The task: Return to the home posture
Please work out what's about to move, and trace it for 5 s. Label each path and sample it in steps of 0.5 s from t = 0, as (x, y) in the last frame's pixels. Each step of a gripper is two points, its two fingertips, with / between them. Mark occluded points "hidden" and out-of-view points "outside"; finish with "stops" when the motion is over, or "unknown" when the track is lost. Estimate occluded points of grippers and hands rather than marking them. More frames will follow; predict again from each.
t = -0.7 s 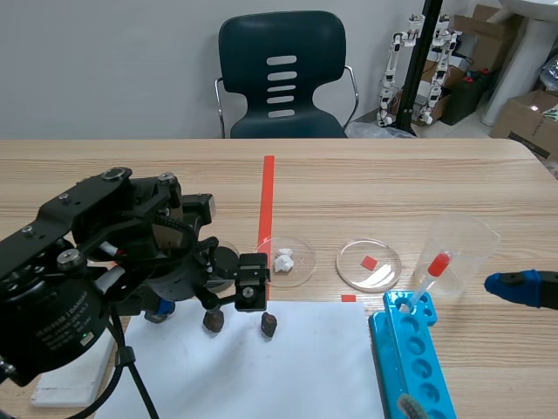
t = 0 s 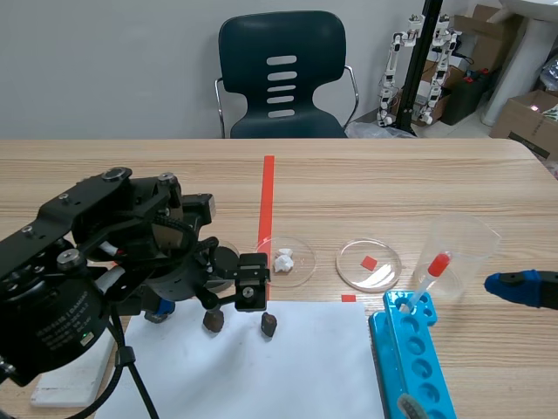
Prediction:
robot's left gripper: (176, 306)/(243, 299) (163, 300)/(230, 295) (131, 273)/(203, 273) (90, 259)/(162, 277) (65, 227)/(142, 261) (47, 222)/(126, 258) (51, 224)/(129, 260) (53, 224)/(130, 261) (51, 221)/(126, 246) (53, 226)/(128, 252) (53, 226)/(128, 252)

